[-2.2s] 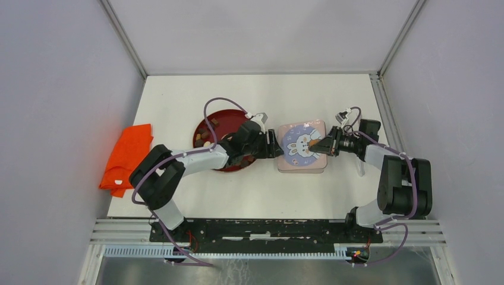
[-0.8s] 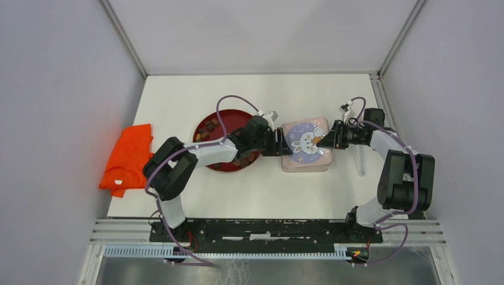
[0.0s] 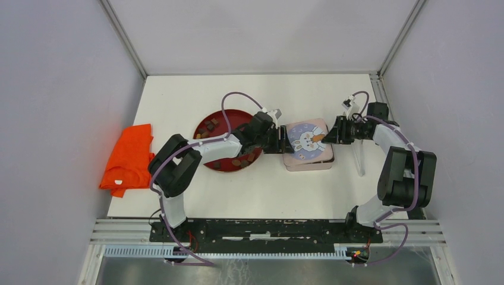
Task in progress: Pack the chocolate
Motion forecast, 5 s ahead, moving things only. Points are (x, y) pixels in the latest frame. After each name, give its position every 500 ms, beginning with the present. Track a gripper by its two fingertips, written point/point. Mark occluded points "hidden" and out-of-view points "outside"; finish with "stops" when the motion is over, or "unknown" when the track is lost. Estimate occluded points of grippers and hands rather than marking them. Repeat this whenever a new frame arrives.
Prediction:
robot's left gripper: (283, 152)/(294, 152) (285, 150)/(296, 150) (285, 149)/(296, 150) (286, 149)/(297, 149) (286, 149)/(298, 149) (286, 149)/(297, 149) (286, 147)/(297, 147) (281, 139)/(292, 140) (277, 142)/(286, 142) (276, 148)/(279, 149) (282, 147)/(285, 147)
robot's right gripper: (322, 140)/(327, 140) (328, 137)/(335, 137) (333, 131)/(340, 128) (328, 141)/(336, 138) (326, 146)/(331, 144) (327, 145)/(332, 144) (326, 147)/(332, 144) (332, 139)/(339, 135) (341, 133)/(346, 128) (341, 142)/(342, 142) (334, 148)/(334, 147)

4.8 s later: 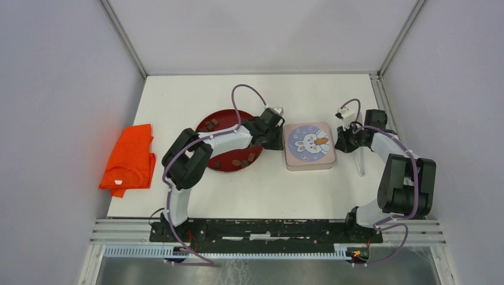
robot's left gripper: (280, 149)/(283, 149) (282, 147)/(285, 147) (282, 148)/(286, 149) (282, 147)/(285, 147) (278, 138)/(285, 139) (281, 117)/(298, 121) (292, 130)/(305, 132) (296, 110)/(309, 116) (296, 118)/(306, 123) (297, 125)/(305, 129) (292, 132)/(301, 136)
robot's right gripper: (335, 146)/(336, 146) (334, 149)/(335, 148) (343, 142)/(346, 141) (327, 142)/(330, 139) (327, 156)/(329, 150) (325, 169)/(324, 145) (324, 173)/(320, 154) (324, 170)/(321, 156) (324, 172)/(320, 155) (324, 169)/(321, 153) (325, 169)/(322, 152)

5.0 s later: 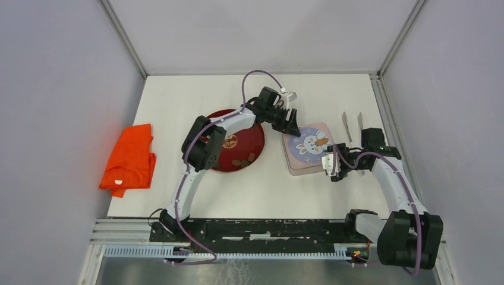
robot's left gripper: (292, 133)/(301, 136) (291, 139)/(301, 143) (291, 143)/(303, 147) (290, 145)/(302, 149) (290, 145)/(302, 149) (289, 145)/(302, 149) (290, 144)/(303, 148) (292, 144)/(305, 148) (287, 127)/(302, 130) (313, 150)/(319, 152) (314, 148)/(319, 149)
robot's right gripper: (325, 169)/(323, 152) (335, 162)/(337, 156) (335, 172)/(336, 170) (338, 170)/(339, 166) (341, 160)/(349, 144) (340, 165)/(343, 144) (332, 179)/(328, 160) (332, 172)/(329, 161) (333, 167)/(330, 158) (332, 166)/(330, 157) (337, 162)/(334, 146)

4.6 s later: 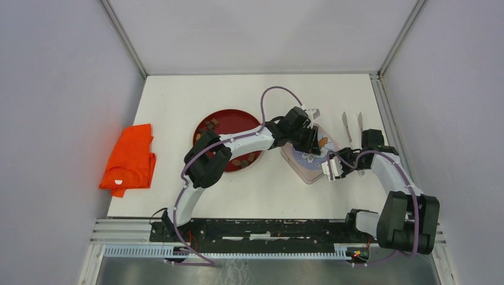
robot's left gripper: (315, 153)/(320, 154) (315, 147)/(319, 148) (315, 147)/(320, 148) (315, 148)/(318, 148) (313, 149)/(316, 149) (311, 148)/(314, 148) (308, 147)/(309, 146) (295, 126)/(300, 127) (269, 145)/(273, 145) (278, 141)/(290, 143) (285, 143)/(294, 144)
robot's right gripper: (332, 166)/(330, 157) (339, 145)/(338, 133) (335, 149)/(335, 149) (325, 114)/(325, 114) (313, 127)/(313, 127) (318, 115)/(318, 115) (321, 136)/(321, 136) (313, 121)/(314, 120) (297, 140)/(297, 140) (313, 129)/(317, 123) (341, 170)/(341, 170)

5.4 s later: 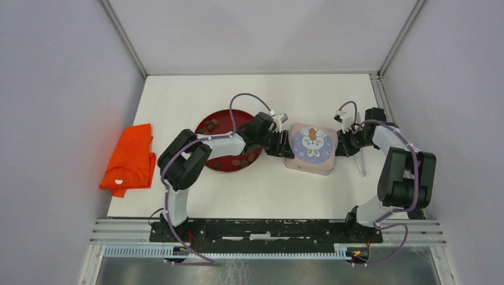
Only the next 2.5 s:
robot's left gripper: (287, 156)/(295, 158) (297, 170)/(305, 173) (274, 133)/(275, 133) (284, 148)/(285, 148) (246, 88)/(266, 94) (223, 99)/(244, 105)
robot's right gripper: (334, 153)/(334, 153) (334, 128)/(335, 127) (317, 145)/(317, 143) (311, 163)/(311, 161) (334, 102)/(356, 79) (334, 91)/(361, 74)

